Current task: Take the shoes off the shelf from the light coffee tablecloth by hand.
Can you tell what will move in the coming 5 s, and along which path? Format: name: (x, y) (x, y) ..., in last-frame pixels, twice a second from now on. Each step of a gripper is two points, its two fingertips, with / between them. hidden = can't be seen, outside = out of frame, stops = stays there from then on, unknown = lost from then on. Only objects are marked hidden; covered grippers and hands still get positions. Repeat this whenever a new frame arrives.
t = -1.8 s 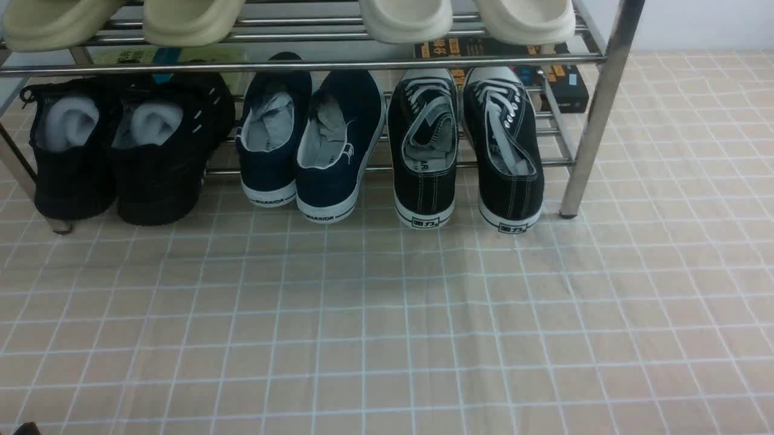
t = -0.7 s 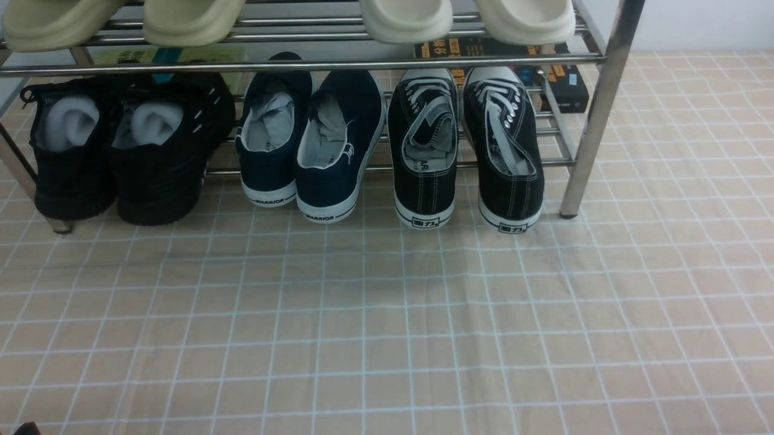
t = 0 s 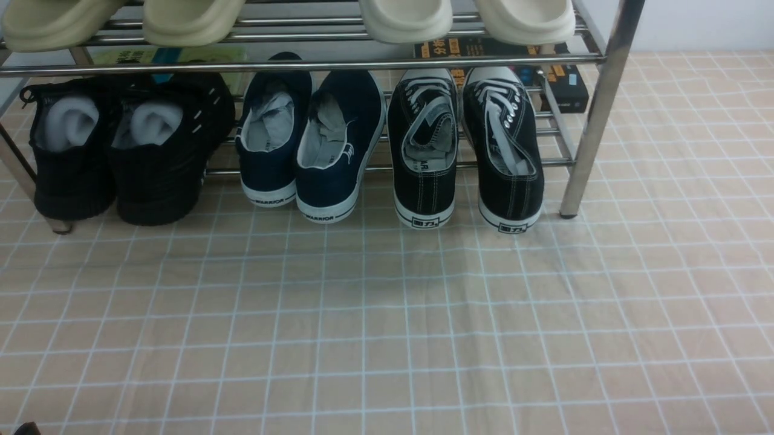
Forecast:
black canvas sneaker with white laces: (503, 147) (503, 147) (503, 147) (503, 147) (503, 147) (503, 147) (521, 156) (568, 173) (596, 230) (591, 279) (568, 290)
robot's right gripper: outside outside (729, 296)/(730, 296) (530, 234)/(531, 233) (505, 146)/(510, 145) (477, 163)/(502, 157) (485, 179)/(487, 179) (575, 187)/(576, 186) (614, 298)/(616, 297) (576, 290)/(578, 290) (534, 300)/(556, 299)

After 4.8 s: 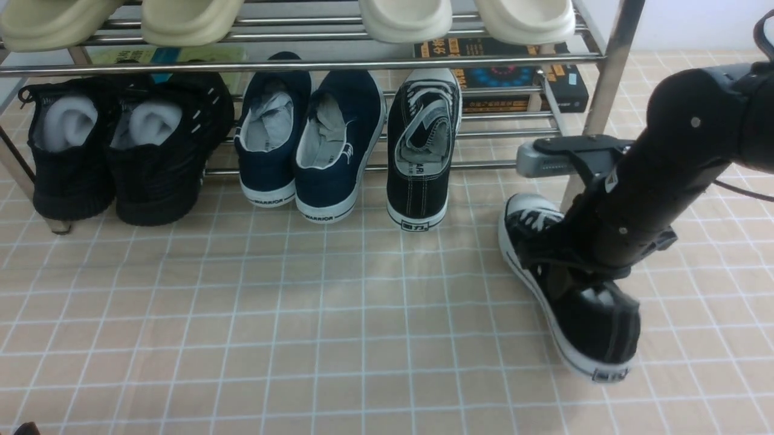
black canvas sneaker with white laces: (423, 147) (423, 147) (423, 147) (424, 150) (443, 174) (497, 238) (473, 288) (467, 292) (475, 299) (483, 307) (487, 312)
robot's right gripper: (552, 294)/(560, 293) (514, 292)/(555, 291) (457, 168)/(495, 172) (424, 153)/(453, 156) (464, 174)/(465, 174) (534, 227)/(536, 226) (503, 280)/(505, 280) (494, 294)/(496, 294) (504, 296)/(508, 297) (507, 298)/(523, 300) (550, 285)/(585, 284)

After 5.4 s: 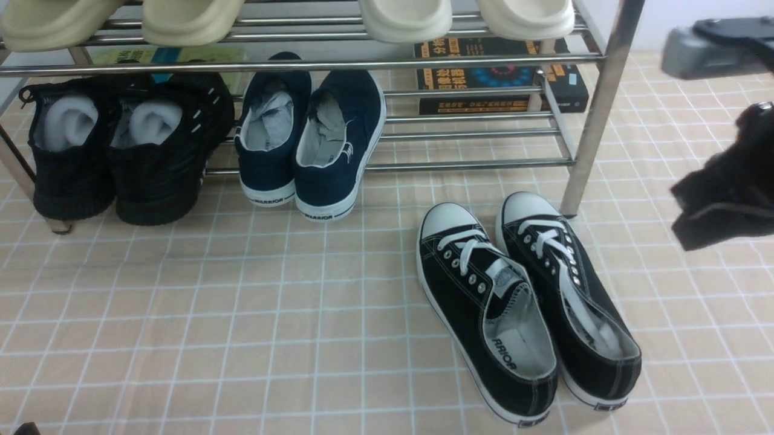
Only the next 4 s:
robot's right gripper: (676, 243)/(676, 243) outside outside outside outside outside outside stops

